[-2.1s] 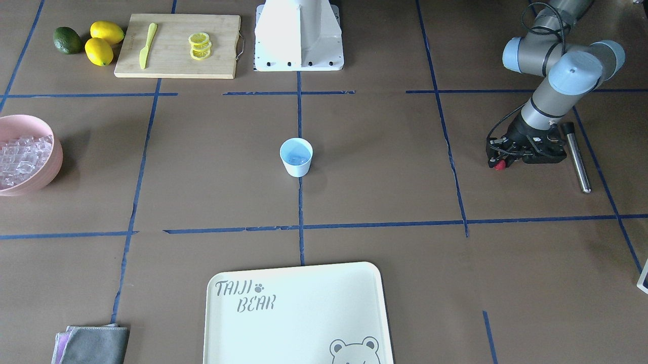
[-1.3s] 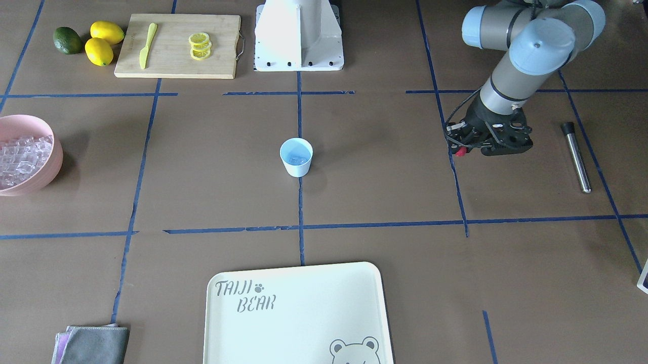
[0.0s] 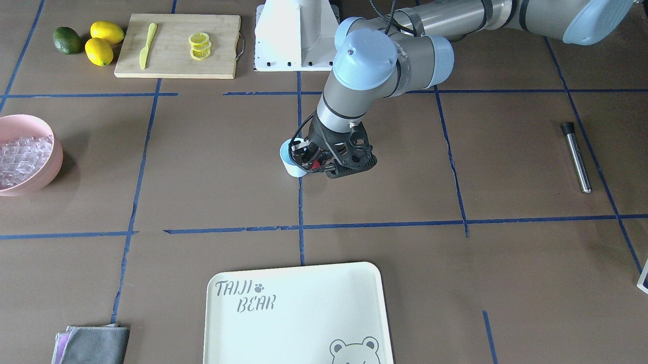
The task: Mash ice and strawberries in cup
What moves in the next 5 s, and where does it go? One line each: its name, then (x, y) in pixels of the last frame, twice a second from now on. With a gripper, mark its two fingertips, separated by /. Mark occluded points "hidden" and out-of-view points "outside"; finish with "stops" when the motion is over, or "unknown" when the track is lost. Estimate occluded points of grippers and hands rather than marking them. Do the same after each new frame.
red strawberry: (315, 165) (308, 158) (301, 152) (297, 159) stops
robot's left gripper: (318, 165)/(306, 168) (305, 156)/(293, 158) (302, 150)/(291, 153) (301, 149)/(288, 151) (314, 146)/(279, 151) (322, 153)/(286, 159) (391, 177)/(355, 182) (491, 177)/(453, 178) (584, 166)/(545, 162) (611, 159)/(576, 156) (612, 169)/(581, 170)

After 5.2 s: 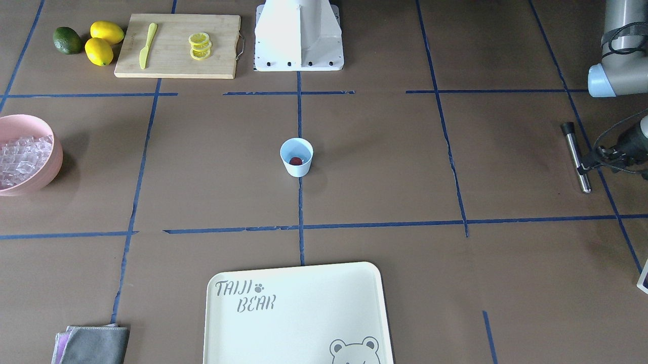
steel muddler with black tip: (576, 157) (576, 157) (576, 157) (575, 156) (568, 152) (561, 149) (549, 145) (507, 138) (465, 132) (418, 122) (370, 113)
robot's left gripper: (610, 171)/(579, 173) (605, 175)/(574, 177) (602, 178)/(571, 179) (599, 180)/(568, 180) (593, 181)/(569, 180) (582, 182)/(572, 181) (558, 170)/(547, 167) (544, 154)/(529, 149) (481, 144)/(465, 136) (445, 133)/(429, 124) (380, 108)/(366, 100)

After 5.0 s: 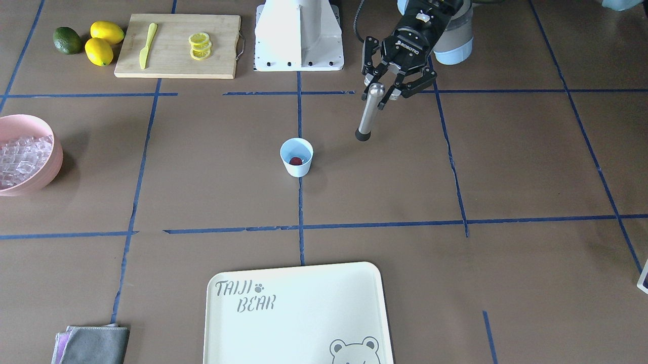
steel muddler with black tip: (369, 112) (349, 110) (322, 116) (304, 125) (300, 134) (300, 139) (299, 140) (298, 140) (303, 130) (310, 117) (317, 103)
robot's left gripper: (379, 107)/(364, 99) (357, 101)/(344, 92) (327, 112)/(315, 104) (306, 121)/(294, 113) (303, 129)/(291, 121) (303, 136)/(291, 129) (300, 136)/(288, 129) (300, 137)/(289, 130) (299, 129)/(287, 121) (304, 100)/(291, 91) (316, 82)/(302, 71)

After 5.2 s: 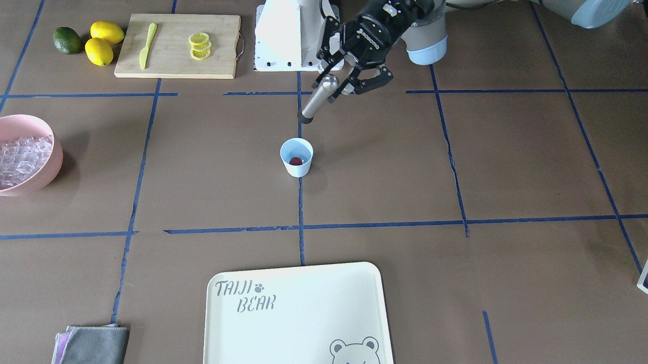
steel muddler with black tip: (319, 99) (376, 138) (422, 149) (462, 142) (501, 137) (526, 140) (552, 144) (570, 148) stops
robot's left gripper: (328, 100)/(315, 87) (399, 161)/(386, 151) (440, 181)/(430, 177) (488, 171)/(480, 171) (519, 162)/(511, 164) (547, 162)/(537, 162) (567, 168)/(557, 168) (583, 171)/(573, 171) (588, 172)/(578, 172) (601, 170)/(571, 171) (624, 168)/(588, 168)

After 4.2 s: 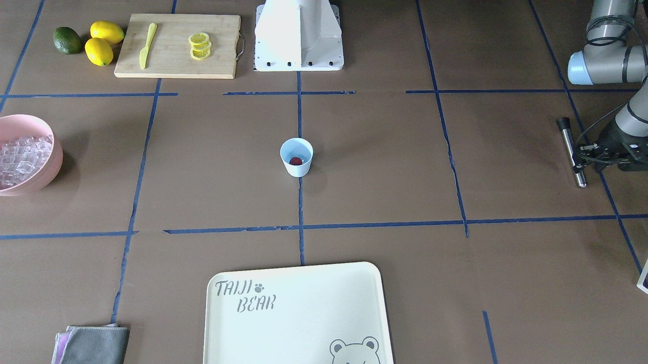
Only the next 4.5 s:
robot's left gripper: (591, 172)/(577, 172) (606, 170)/(572, 171) (645, 168)/(606, 166) outside outside outside stops

